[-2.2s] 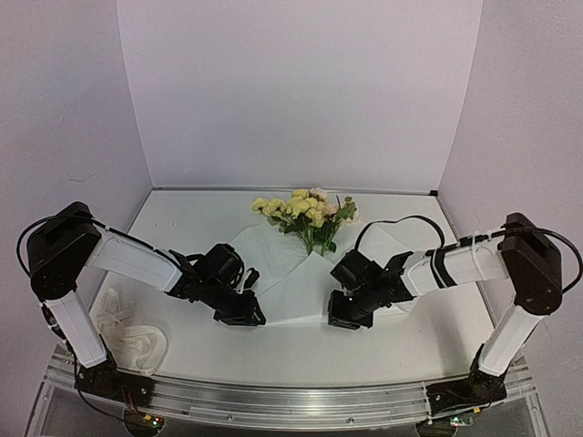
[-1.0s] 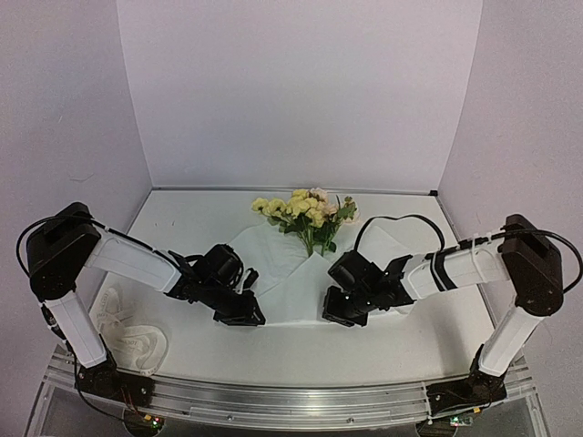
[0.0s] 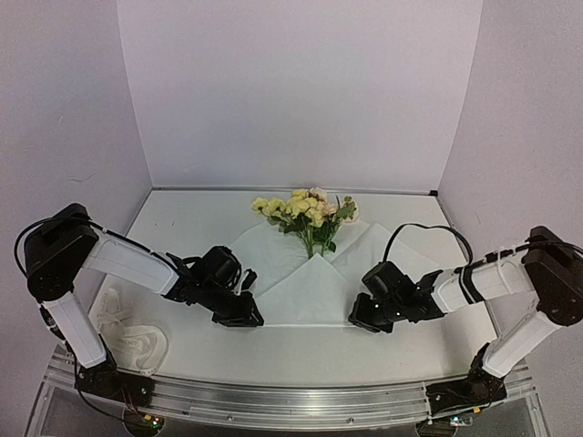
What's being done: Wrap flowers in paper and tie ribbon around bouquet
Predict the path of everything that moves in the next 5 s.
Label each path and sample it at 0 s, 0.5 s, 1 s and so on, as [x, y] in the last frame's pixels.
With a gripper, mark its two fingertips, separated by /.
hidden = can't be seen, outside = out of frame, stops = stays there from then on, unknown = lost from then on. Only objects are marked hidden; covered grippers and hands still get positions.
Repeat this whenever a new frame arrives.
robot's left gripper: [256, 324]/[262, 323] [256, 324]/[262, 324] [255, 324]/[261, 324] [243, 326]/[250, 325] [223, 325]/[230, 323] [234, 303]/[241, 301] [296, 304]/[301, 305] [335, 323]/[339, 326] stops
robot's right gripper: [351, 318]/[356, 320] [375, 316]/[380, 318] [386, 315]/[391, 318] [389, 315]/[394, 318] [389, 315]/[394, 318] [391, 316]/[403, 322] [406, 327]/[422, 335] [403, 325]/[418, 334] [398, 321]/[412, 330] [396, 317]/[406, 325] [403, 317]/[409, 323]

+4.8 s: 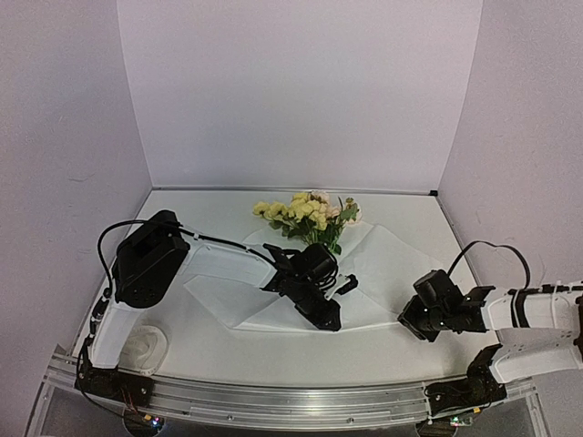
white wrapping paper: [317, 280] [317, 280] [316, 278] [308, 274] [301, 271] [304, 272] [307, 273] stops
robot's left gripper: [336, 327]/[339, 329] [336, 327]/[339, 329] [335, 326]/[339, 328] [335, 324]/[338, 327] [336, 323]/[339, 326] [337, 323]/[340, 325] [335, 318]/[338, 321] [345, 318]/[347, 321] [353, 326]/[356, 329] [349, 324]/[352, 329] [302, 298]/[306, 300]
robot's right gripper: [400, 317]/[408, 323] [406, 320]/[407, 321] [403, 307]/[403, 307] [385, 289]/[385, 289] [387, 287]/[387, 287] [394, 290]/[394, 290] [394, 295]/[394, 295] [394, 297]/[394, 297] [393, 293]/[393, 293] [392, 295]/[392, 295] [396, 299]/[396, 299]

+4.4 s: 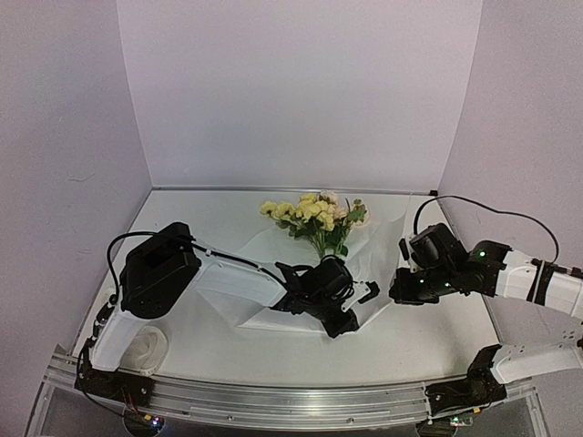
white wrapping paper: [308, 272] [309, 274] [311, 276] [306, 275] [292, 272] [285, 272] [282, 274] stops
robot's left gripper: [354, 325]/[356, 329] [317, 290]/[321, 293] [274, 331]/[276, 332] [274, 330]/[276, 330] [275, 329]/[277, 330] [275, 329]/[277, 330] [264, 299]/[271, 300] [266, 251]/[279, 245] [277, 256]/[288, 251] [284, 254]/[290, 251] [286, 250]/[286, 250]
robot's right gripper: [391, 293]/[391, 293] [396, 300]/[396, 300] [396, 298]/[396, 298] [387, 291]/[387, 291] [345, 281]/[345, 281] [310, 290]/[310, 290] [300, 289]/[300, 289] [300, 293]/[300, 293] [297, 296]/[297, 296] [294, 294]/[294, 294] [298, 291]/[309, 298]

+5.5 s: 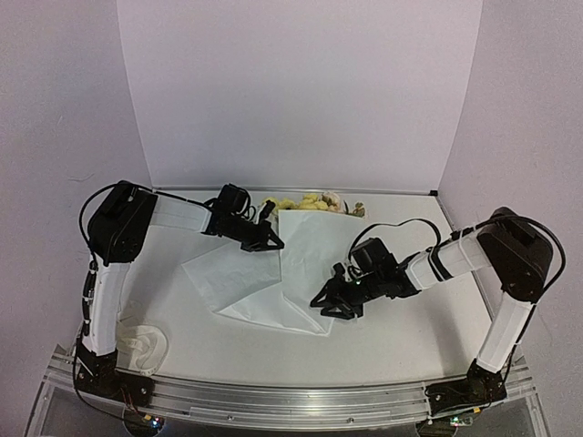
robot's left gripper: [282, 246]/[282, 246] [278, 252]/[279, 252] [275, 252]/[279, 251] [283, 236]/[291, 237] [299, 295]/[303, 296] [292, 308]/[295, 309] stops
robot's right gripper: [311, 305]/[321, 312] [310, 315]/[319, 322] [313, 321]/[319, 325] [313, 324]/[318, 327] [316, 314]/[322, 319] [319, 288]/[324, 293] [332, 289]/[336, 293] [340, 274]/[344, 280] [348, 255]/[351, 261] [357, 235]/[360, 241] [363, 225]/[367, 232]

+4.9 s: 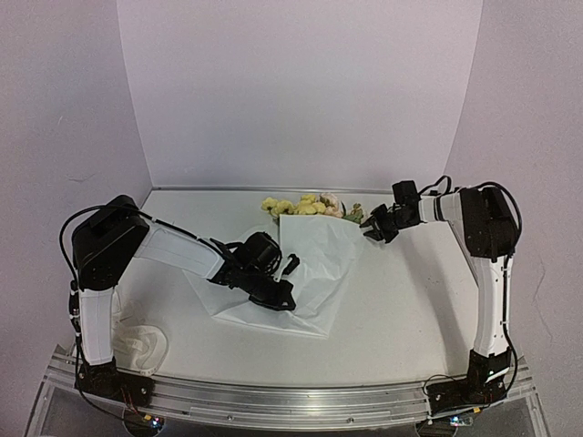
robot's left gripper: [293, 308]/[294, 308] [291, 303]/[296, 304] [271, 288]/[277, 287] [214, 318]/[224, 313] [243, 307]/[250, 303] [256, 321]/[262, 319] [247, 324]/[253, 322] [225, 323]/[232, 319] [202, 322]/[211, 316] [207, 324]/[214, 315] [213, 319]/[217, 313]
robot's right gripper: [362, 227]/[365, 233] [368, 221]/[373, 229] [327, 276]/[333, 282] [297, 294]/[303, 299] [287, 296]/[292, 300] [282, 298]/[287, 302] [282, 304]/[287, 309] stops

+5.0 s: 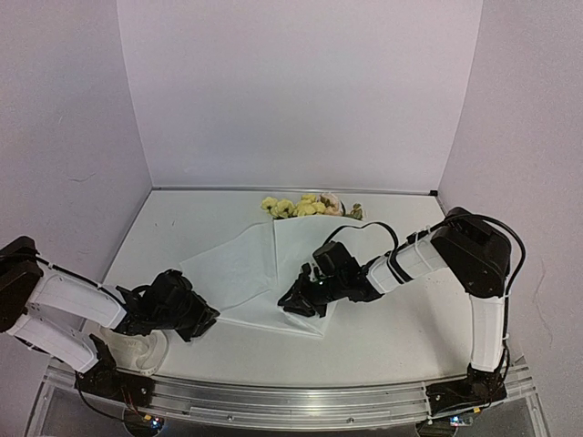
white wrapping paper: [277, 276] [277, 276] [280, 272] [280, 276] [280, 280] [280, 282] [280, 282] [281, 281] [294, 278] stops
robot's left gripper: [213, 319]/[217, 313] [214, 315]/[214, 314] [220, 296]/[220, 296] [214, 320]/[214, 320] [215, 320]/[215, 320] [216, 318]/[216, 318] [215, 318]/[216, 318] [218, 312]/[219, 312] [243, 296]/[243, 296] [231, 297]/[231, 297] [234, 303]/[235, 303]
robot's right gripper: [279, 304]/[284, 308] [279, 304]/[284, 308] [278, 303]/[284, 307] [281, 310]/[288, 312] [287, 330]/[297, 328] [289, 336]/[296, 332] [275, 327]/[278, 326] [272, 332]/[274, 332] [271, 334]/[274, 332] [266, 334]/[273, 331] [267, 341]/[275, 336]

